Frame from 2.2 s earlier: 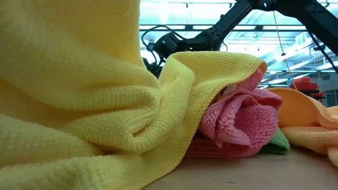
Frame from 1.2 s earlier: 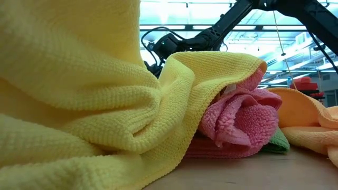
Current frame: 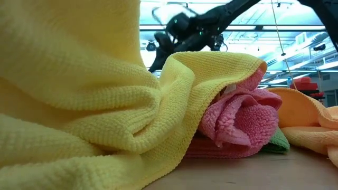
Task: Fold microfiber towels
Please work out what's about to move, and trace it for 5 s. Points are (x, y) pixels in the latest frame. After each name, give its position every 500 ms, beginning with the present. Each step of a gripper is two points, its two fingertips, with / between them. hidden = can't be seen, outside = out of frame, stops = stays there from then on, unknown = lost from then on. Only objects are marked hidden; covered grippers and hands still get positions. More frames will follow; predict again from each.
robot's left gripper: (96, 67)/(96, 67) (96, 67)/(96, 67) (96, 67)/(96, 67) (96, 67)/(96, 67) (112, 54)/(112, 54) (139, 73)/(139, 73) (158, 98)/(158, 98) (148, 106)/(148, 106) (142, 120)/(142, 120) (145, 105)/(145, 105) (141, 105)/(141, 105)
robot's right gripper: (147, 71)/(153, 82) (129, 73)/(129, 76) (135, 106)/(136, 106) (137, 105)/(138, 106) (150, 65)/(151, 66) (190, 52)/(190, 53) (222, 50)/(221, 51) (236, 60)/(235, 61) (236, 59)/(234, 59) stops

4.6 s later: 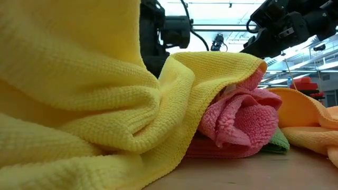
robot's left gripper: (148, 110)/(149, 110) (140, 105)/(140, 105) (144, 113)/(144, 113) (144, 107)/(144, 107) (143, 118)/(143, 118) (132, 102)/(132, 102) (128, 106)/(129, 106) (148, 104)/(148, 104) (145, 108)/(145, 108) (140, 101)/(140, 101) (142, 97)/(142, 97)

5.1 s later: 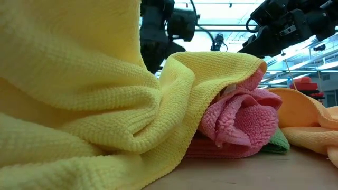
orange microfiber towel: (301, 109) (301, 109) (301, 109) (301, 109) (301, 109) (301, 109) (301, 109) (301, 109) (301, 108) (302, 106) (299, 88)
robot's left gripper: (146, 91)/(146, 91) (141, 117)/(141, 117) (150, 90)/(151, 90) (139, 51)/(139, 50) (148, 46)/(148, 46) (146, 32)/(146, 32) (166, 16)/(166, 16) (187, 23)/(187, 23) (187, 31)/(188, 31) (185, 32)/(186, 32) (180, 42)/(180, 42)
robot's right gripper: (235, 56)/(234, 57) (235, 56)/(234, 57) (236, 56)/(234, 57) (236, 58)/(235, 59) (235, 62)/(233, 63) (236, 61)/(234, 62) (244, 54)/(240, 55) (274, 63)/(263, 65) (268, 90)/(243, 90) (253, 104)/(248, 103) (248, 45)/(247, 45)

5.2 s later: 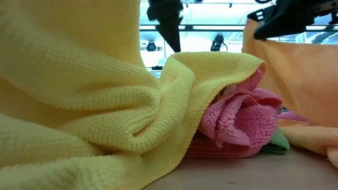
orange microfiber towel: (297, 77) (297, 82) (297, 83) (297, 83) (297, 83) (275, 76) (254, 64) (244, 52) (240, 59) stops
robot's left gripper: (179, 56)/(179, 56) (182, 78)/(183, 79) (158, 102)/(159, 103) (142, 101)/(142, 101) (134, 99)/(134, 99) (139, 84)/(139, 84) (161, 54)/(161, 54) (194, 13)/(194, 13) outside outside outside
robot's right gripper: (255, 38)/(254, 38) (263, 45)/(262, 45) (260, 47)/(258, 47) (260, 47)/(258, 47) (260, 47)/(258, 47) (245, 19)/(244, 19) outside outside outside outside outside

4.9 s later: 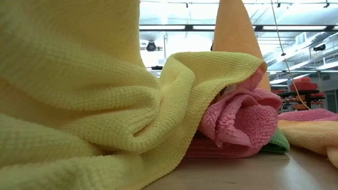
orange microfiber towel: (239, 58) (236, 58) (233, 57) (232, 62) (231, 63) (231, 64) (230, 64) (229, 64) (228, 64) (237, 59) (248, 55)
robot's left gripper: outside outside outside outside (206, 2)/(206, 2) (206, 2)/(207, 2) (206, 2)/(206, 2) (205, 4)/(205, 4) (205, 4)/(205, 4) outside outside
robot's right gripper: outside (235, 2)/(231, 7) (237, 46)/(233, 50) (263, 83)/(260, 85) (283, 87)/(279, 89) (276, 90)/(273, 91) (276, 84)/(266, 90) (273, 89)/(273, 89) (275, 81)/(275, 81) (286, 20)/(286, 20) outside

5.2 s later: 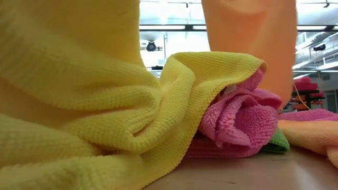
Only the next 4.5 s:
orange microfiber towel: (252, 53) (234, 55) (225, 63) (230, 78) (256, 88) (272, 92) (265, 97) (256, 101) (250, 104) (248, 113)
robot's left gripper: outside outside (194, 4)/(195, 4) (191, 36)/(191, 36) (195, 70)/(195, 70) (200, 68)/(200, 68) (200, 74)/(201, 75) (197, 85)/(198, 85) (198, 88)/(199, 89) (198, 88)/(200, 91)
robot's right gripper: outside (282, 4)/(282, 5) (245, 11)/(245, 11) (257, 44)/(257, 44) (311, 83)/(310, 83) outside (308, 85)/(308, 85) (294, 87)/(294, 87) (286, 90)/(285, 90) (300, 90)/(296, 87)

